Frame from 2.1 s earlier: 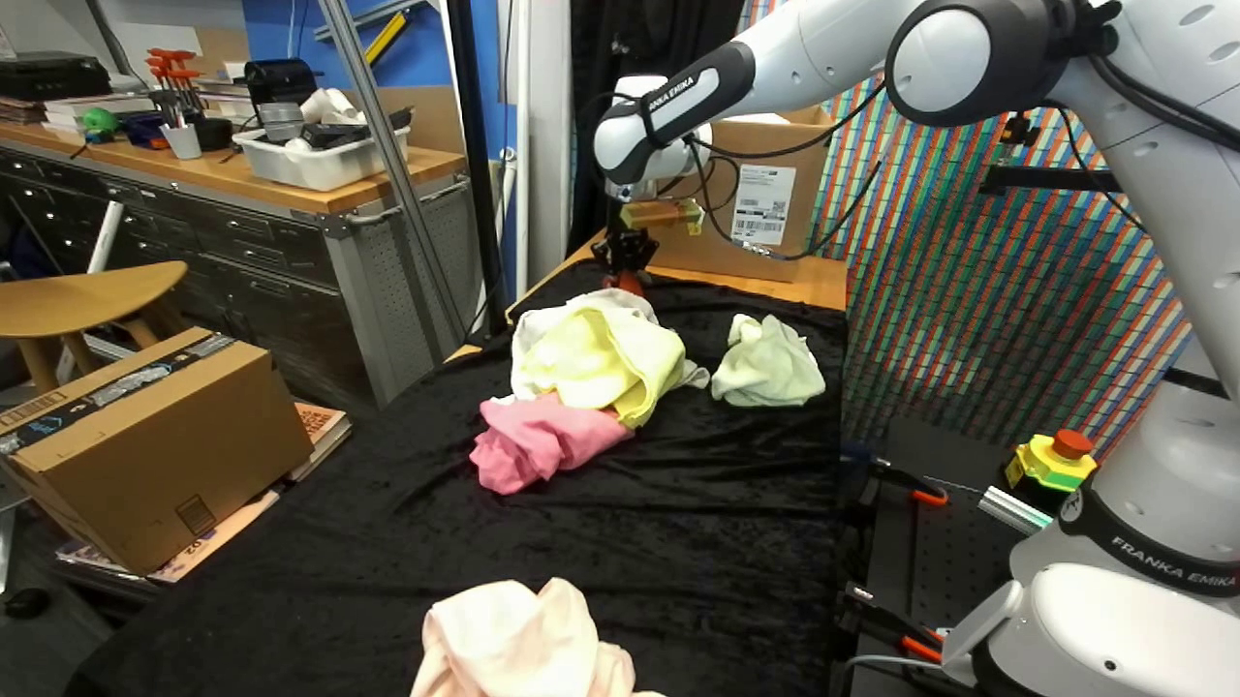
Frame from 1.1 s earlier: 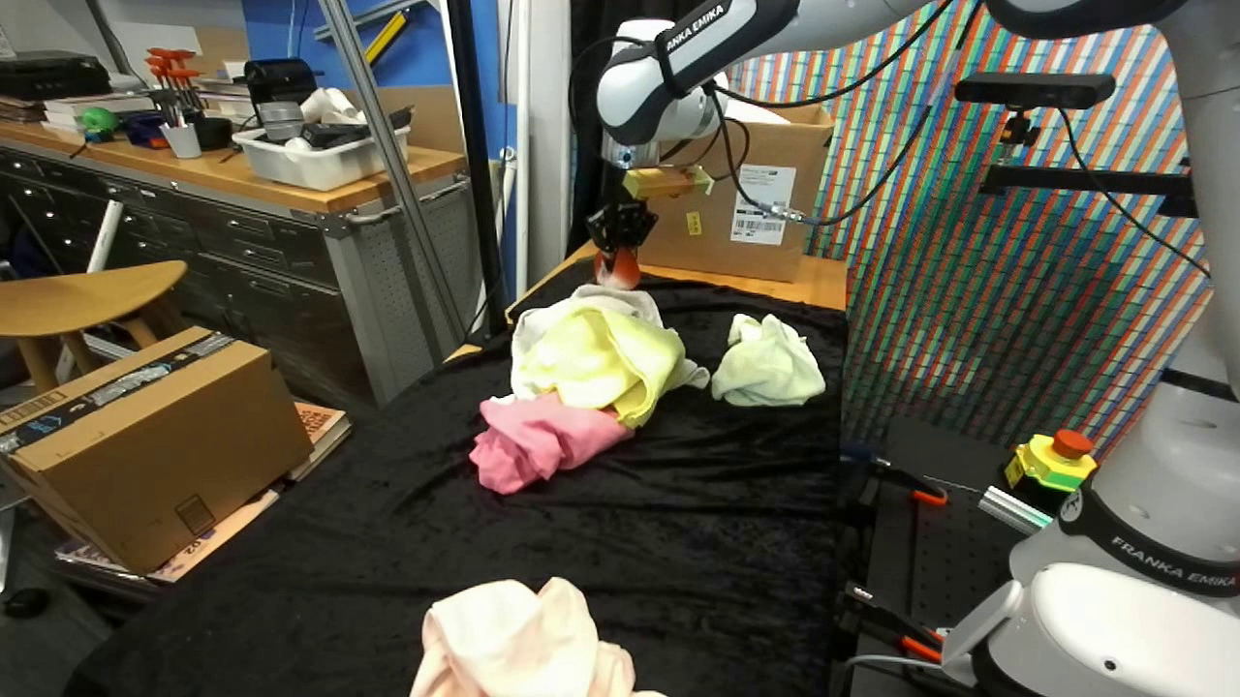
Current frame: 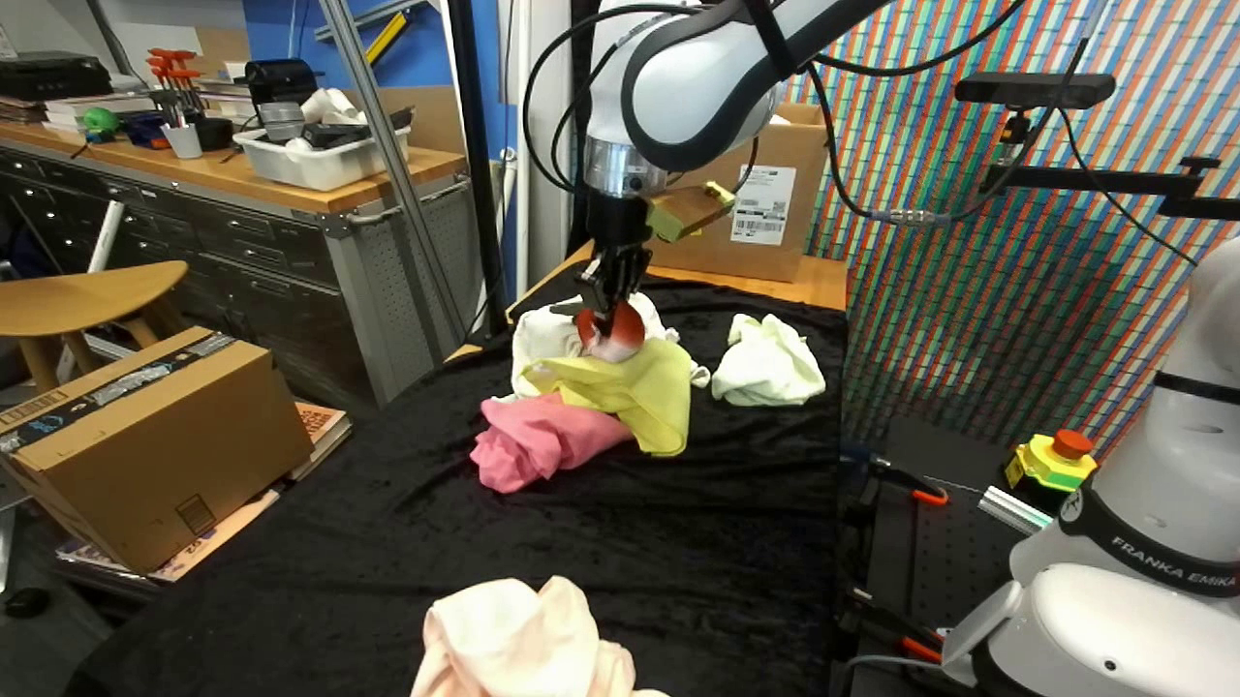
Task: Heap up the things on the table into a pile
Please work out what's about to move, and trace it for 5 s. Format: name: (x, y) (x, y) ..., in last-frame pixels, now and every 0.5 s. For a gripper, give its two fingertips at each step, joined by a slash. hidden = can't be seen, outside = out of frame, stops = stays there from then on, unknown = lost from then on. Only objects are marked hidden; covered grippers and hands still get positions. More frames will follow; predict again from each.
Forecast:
red radish plush toy: (606, 327) (589, 361) stops
gripper: (613, 327)/(606, 332) (598, 367)/(592, 374) (603, 382)/(597, 389) (611, 376)/(597, 392) (620, 332)/(587, 362) (668, 296)/(630, 318) (732, 311)/(691, 330) (778, 319)/(735, 340) (797, 329)/(753, 351) (796, 345)/(752, 368) (777, 359)/(734, 380)

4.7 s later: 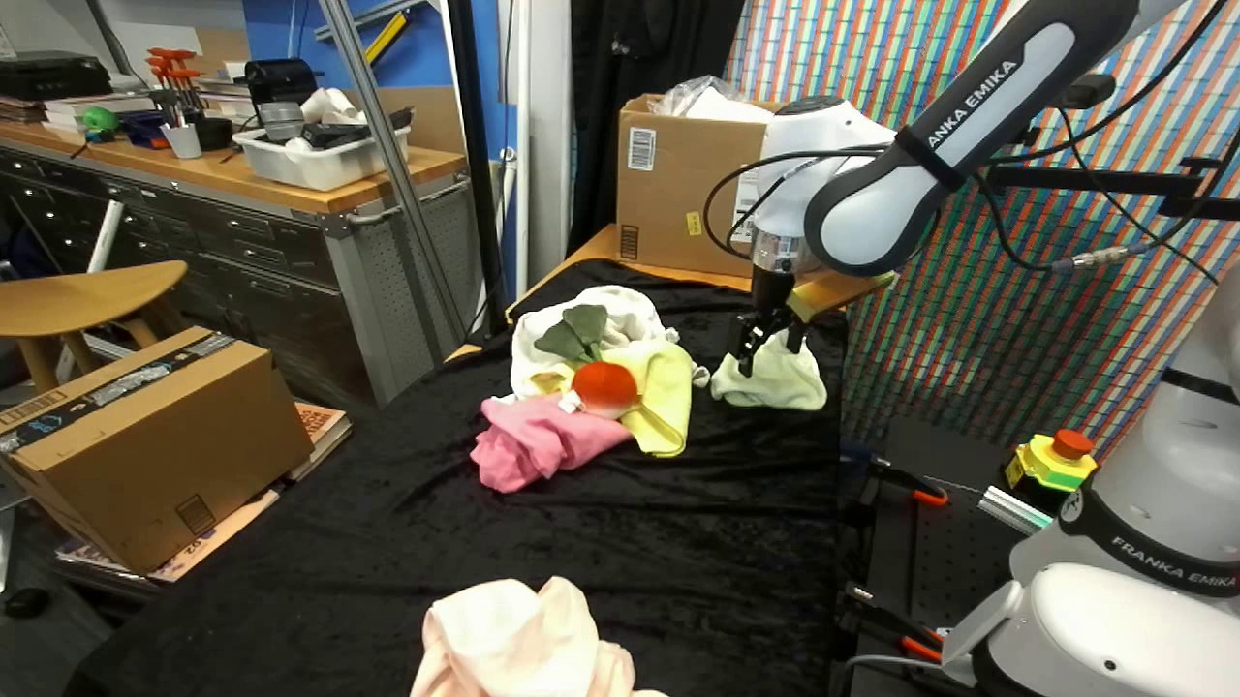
pale green cloth: (767, 370) (763, 372) (761, 374) (749, 371) (737, 368) (716, 354) (676, 322) (646, 314) (634, 323) (629, 331) (628, 331)
gripper: (790, 350)/(746, 372) (772, 363)/(729, 384) (757, 376)/(727, 390) (742, 387)/(735, 390) (719, 389)/(715, 389) (699, 340)/(696, 340) (662, 300)/(659, 301) (629, 281)/(627, 282) (606, 309)/(603, 311) (607, 321)/(586, 336) (604, 289)/(568, 316)

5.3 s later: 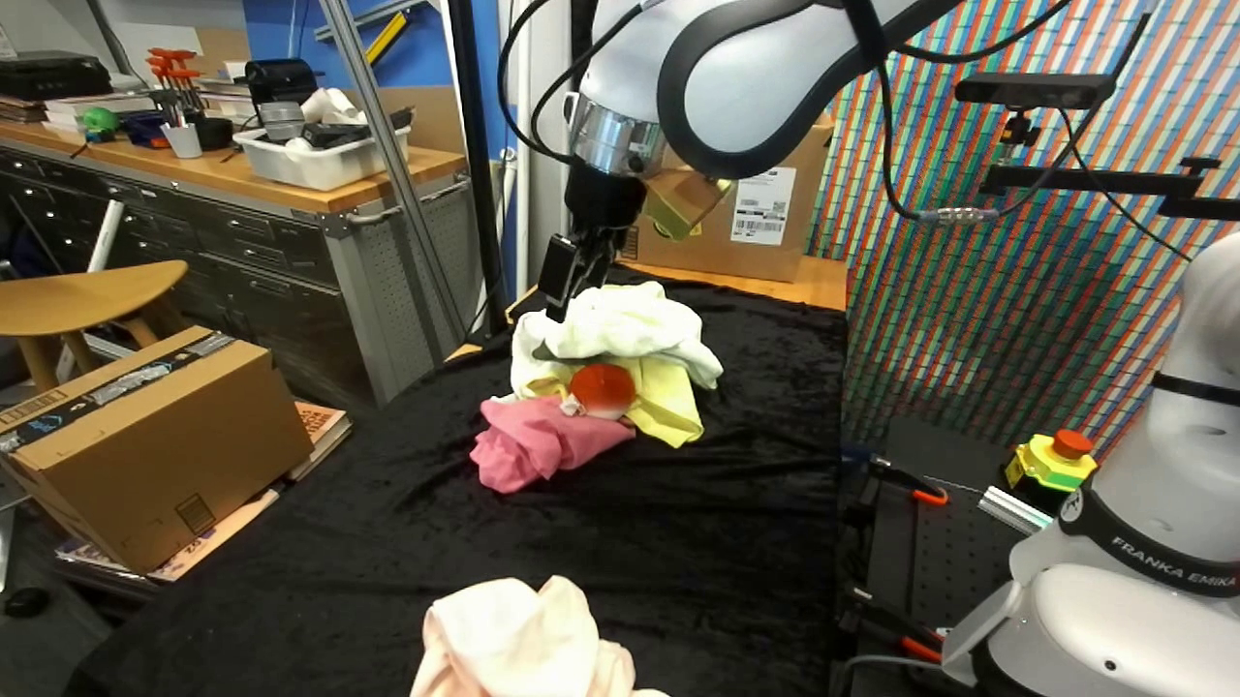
gripper: (592, 284)/(557, 317) (592, 372)/(571, 426) (570, 451)/(561, 523) (537, 503)/(525, 588) (528, 555)/(511, 650) (505, 562)/(475, 657) (509, 577)/(480, 673) (521, 603)/outside (529, 622)/outside (528, 627)/outside (527, 659)/(520, 695)

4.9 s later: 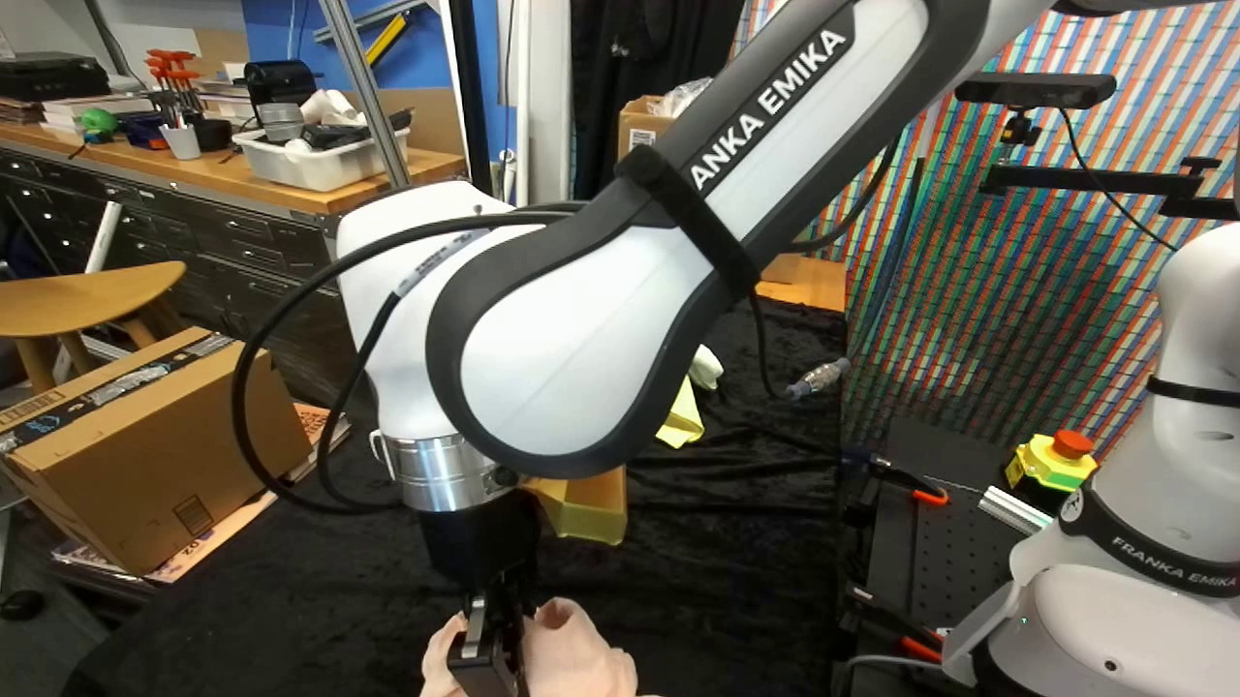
peach cloth: (529, 656) (522, 644) (484, 580) (462, 496) (460, 375) (469, 272) (495, 246) (522, 268) (545, 302) (555, 320) (556, 322)
gripper: (527, 652)/outside (519, 642)/(517, 654) (494, 516)/(490, 522) (473, 381)/(469, 382) (459, 264)/(454, 261) (476, 164)/(470, 162) (496, 142)/(490, 143) (565, 197)/(559, 200) (608, 256)/(603, 259) (626, 292)/(615, 301) (635, 278)/(605, 302)

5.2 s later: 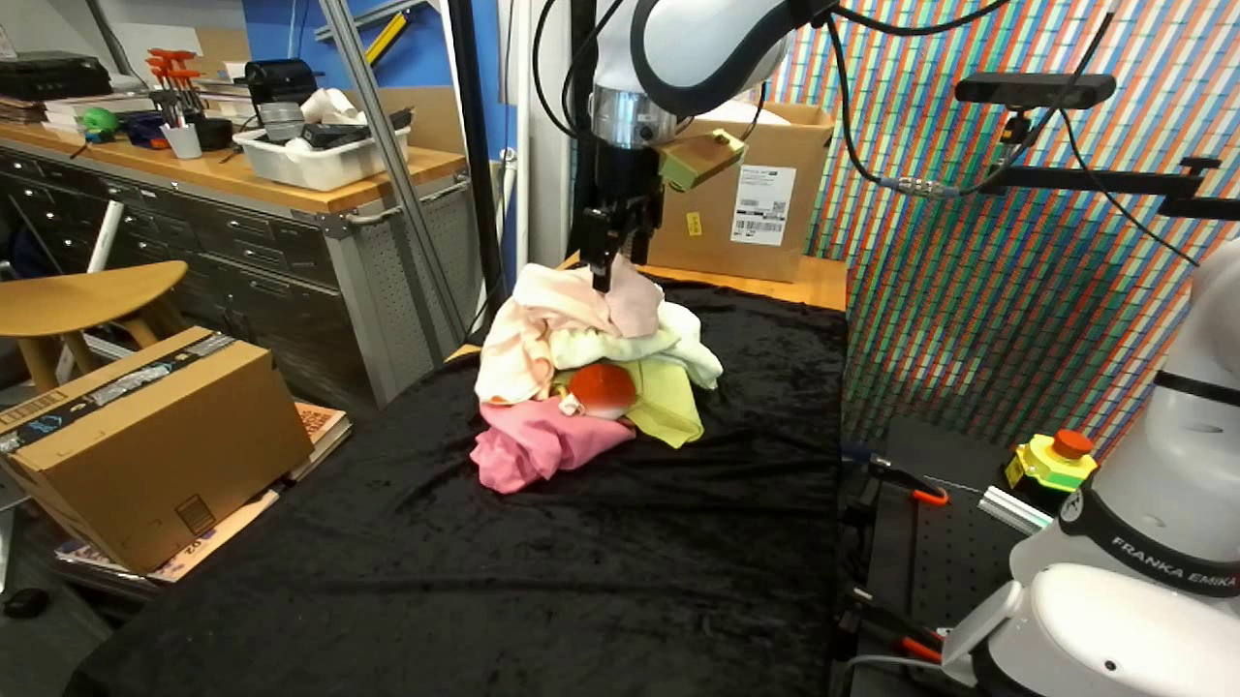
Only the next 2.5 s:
gripper: (637, 262)/(604, 288) (667, 221)/(633, 245) (737, 204)/(711, 224) (803, 223)/(790, 242) (793, 243)/(783, 268) (787, 235)/(775, 256)

